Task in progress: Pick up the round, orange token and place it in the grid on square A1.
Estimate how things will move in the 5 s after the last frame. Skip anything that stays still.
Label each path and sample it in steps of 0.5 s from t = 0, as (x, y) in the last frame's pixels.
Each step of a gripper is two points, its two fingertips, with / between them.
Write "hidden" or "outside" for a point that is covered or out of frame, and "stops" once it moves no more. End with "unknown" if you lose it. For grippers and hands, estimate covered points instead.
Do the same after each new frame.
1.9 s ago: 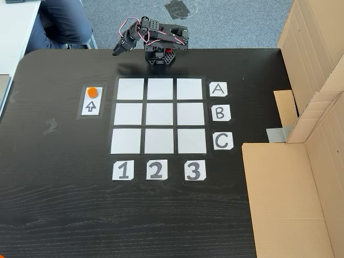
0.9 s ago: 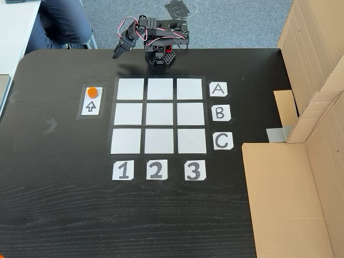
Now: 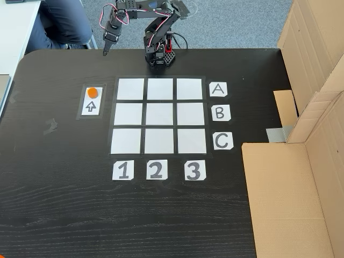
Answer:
gripper: (106, 53)/(107, 47) (101, 59)/(103, 54) (97, 64)/(99, 57) (92, 73)/(94, 65) (90, 81)/(92, 71) (94, 87)/(95, 77) (93, 90)/(94, 79) (92, 91)/(93, 80) (93, 91)/(93, 83) (93, 92)/(94, 86) (91, 90)/(91, 85)

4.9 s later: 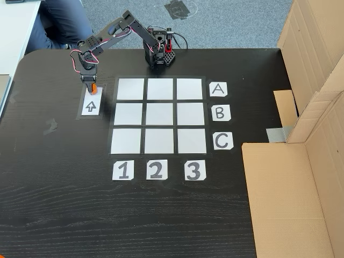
round orange token: (92, 89) (99, 77) (106, 65) (118, 64) (126, 70) (127, 76) (127, 80) (128, 83) (128, 84) stops
gripper: (93, 92)/(93, 86) (85, 76)/(86, 71) (102, 62)/(102, 57) (120, 65)/(118, 60) (129, 72)/(127, 67) (128, 78)/(126, 73) (128, 81)/(125, 76) (128, 84)/(126, 79) (129, 86)/(126, 81) (131, 87)/(128, 83) (132, 87)/(126, 77)

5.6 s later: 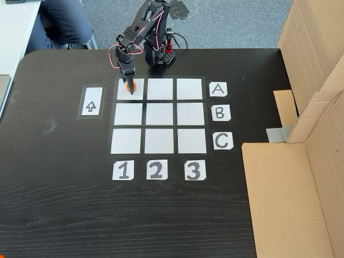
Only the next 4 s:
gripper: (128, 86)/(122, 73) (112, 80)/(108, 68) (93, 57)/(92, 46) (95, 30)/(98, 21) (102, 26)/(106, 21) (109, 40)/(111, 37) (113, 48)/(114, 46) stops

